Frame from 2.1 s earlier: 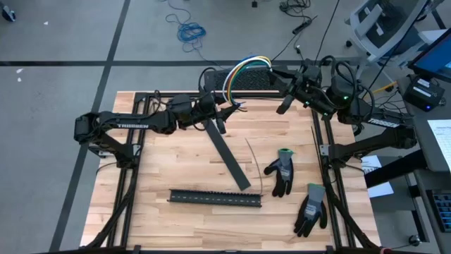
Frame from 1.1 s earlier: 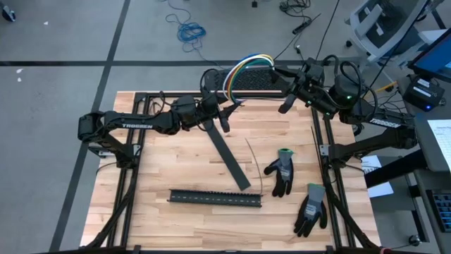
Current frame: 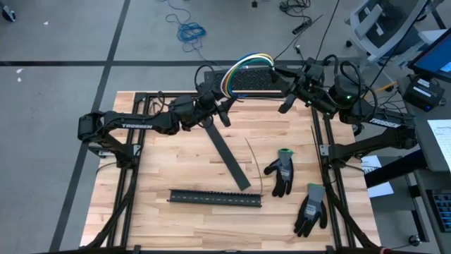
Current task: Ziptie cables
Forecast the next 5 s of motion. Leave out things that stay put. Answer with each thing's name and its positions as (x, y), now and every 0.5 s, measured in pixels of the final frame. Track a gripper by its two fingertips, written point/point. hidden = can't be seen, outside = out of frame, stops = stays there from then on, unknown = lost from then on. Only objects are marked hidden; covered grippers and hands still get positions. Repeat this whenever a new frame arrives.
multicolored cable bundle: (240, 68) (241, 69) (240, 68) (238, 77) (229, 123) (222, 156) (220, 173) (217, 189) (215, 196) stops
robot's left gripper: (233, 88)/(238, 95) (237, 93)/(241, 100) (236, 90)/(240, 96) (231, 95)/(231, 95) (205, 131)/(205, 132) (183, 167)/(184, 167) (182, 195)/(182, 196) (184, 199)/(184, 199) (174, 193)/(174, 193) (175, 190)/(175, 190) (179, 196)/(179, 196)
robot's right gripper: (271, 70)/(271, 69) (271, 70)/(271, 69) (271, 70)/(271, 69) (267, 88)/(267, 88) (269, 140)/(269, 140) (260, 183)/(260, 182) (261, 201)/(261, 200) (264, 209)/(264, 209) (258, 211)/(258, 211) (259, 210)/(259, 209) (263, 208)/(263, 207)

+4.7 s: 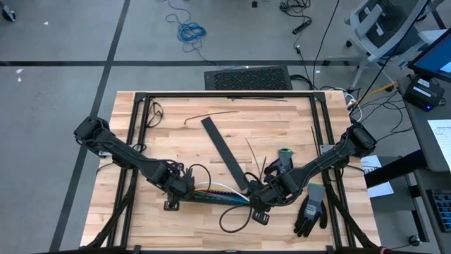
robot's left gripper: (177, 191)/(177, 191) (180, 196)/(179, 197) (181, 198)/(181, 198) (178, 196)/(178, 197) (175, 197)/(175, 199) (179, 200)/(179, 203) (177, 201)/(177, 201) (170, 197)/(170, 197) stops
robot's right gripper: (261, 208)/(261, 208) (262, 207)/(263, 207) (264, 204)/(265, 203) (259, 197)/(260, 197) (265, 193)/(265, 192) (261, 194)/(264, 189) (261, 194)/(264, 187) (258, 193)/(261, 186) (252, 189)/(254, 182) (249, 191)/(251, 186) (251, 189)/(251, 189)

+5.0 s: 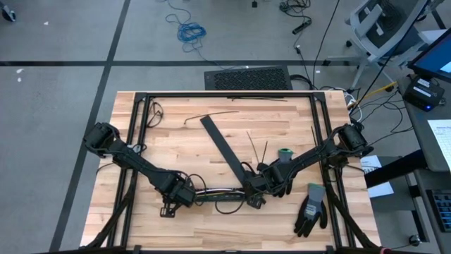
robot's left gripper: (171, 199)/(171, 199) (165, 196)/(165, 196) (165, 197)/(164, 198) (166, 195)/(165, 201) (160, 195)/(158, 205) (157, 191)/(155, 200) (157, 179)/(154, 189) (163, 166)/(164, 175) (165, 166)/(165, 176) stops
robot's right gripper: (251, 189)/(251, 189) (252, 189)/(252, 189) (253, 191)/(253, 191) (253, 192)/(253, 191) (251, 192)/(252, 191) (253, 196)/(254, 188) (245, 176)/(249, 164) (209, 127)/(218, 118) (210, 136)/(220, 128) (209, 139)/(219, 132) (217, 145)/(226, 138)

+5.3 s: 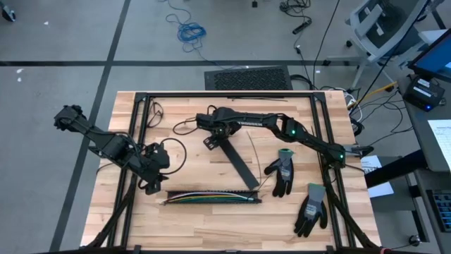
flat black duct cover: (233, 155) (239, 157) (244, 149) (231, 128) (220, 122) (216, 118) (216, 117) (216, 117) (218, 117) (224, 117) (228, 119)
black zip tie: (257, 159) (254, 161) (258, 152) (258, 146) stops
robot's right gripper: (220, 147)/(228, 141) (224, 147)/(229, 142) (223, 139)/(228, 132) (218, 120)/(221, 113) (233, 123)/(234, 118) (224, 114)/(227, 105) (230, 115)/(233, 108) (222, 116)/(225, 109) (228, 120)/(230, 115) (237, 119)/(238, 116) (238, 121)/(238, 121)

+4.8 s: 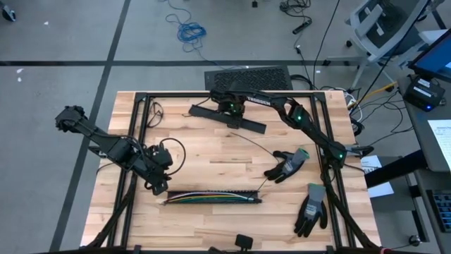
flat black duct cover: (228, 119) (228, 119) (228, 119) (228, 120) (231, 122) (233, 123) (232, 131) (230, 147) (229, 157) (225, 158) (222, 158)
black zip tie: (209, 113) (209, 113) (209, 113) (209, 113) (209, 113) (209, 113) (211, 114) (208, 127) (204, 138) stops
robot's left gripper: (168, 169)/(170, 179) (165, 173)/(168, 182) (165, 172)/(167, 181) (166, 171)/(169, 180) (166, 171)/(170, 179) (167, 172)/(171, 180) (176, 165)/(179, 174) (186, 146)/(189, 156) (195, 165)/(196, 175) (201, 161)/(204, 170) (204, 159)/(207, 168)
robot's right gripper: (239, 118)/(239, 118) (241, 113)/(241, 113) (246, 118)/(248, 113) (250, 121)/(253, 115) (250, 125)/(253, 120) (255, 128)/(255, 128) (254, 132)/(254, 132) (254, 155)/(254, 155) (251, 152)/(251, 152) (249, 152)/(249, 152) (245, 150)/(245, 150)

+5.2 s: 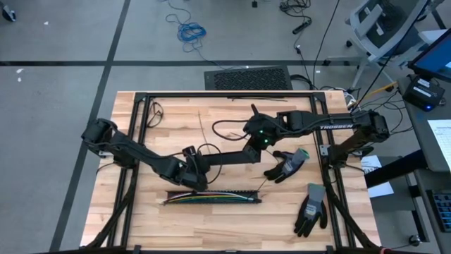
flat black duct cover: (221, 159) (227, 160) (222, 172) (216, 171) (214, 156) (216, 151) (217, 140) (221, 123) (210, 135) stops
robot's left gripper: (204, 159)/(207, 168) (207, 154)/(207, 155) (196, 173)/(196, 174) (189, 161)/(189, 161) (193, 155)/(193, 155) (199, 154)/(198, 155) (197, 135)/(196, 141) (168, 105)/(171, 116) (166, 110)/(167, 120) (176, 120)/(175, 130) (181, 124)/(179, 134)
robot's right gripper: (244, 150)/(244, 150) (239, 147)/(239, 147) (238, 118)/(239, 117) (269, 144)/(267, 132) (252, 156)/(252, 142) (250, 152)/(250, 144) (257, 147)/(257, 147) (253, 140)/(253, 139) (239, 155)/(239, 155) (245, 151)/(245, 151) (247, 155)/(247, 155)

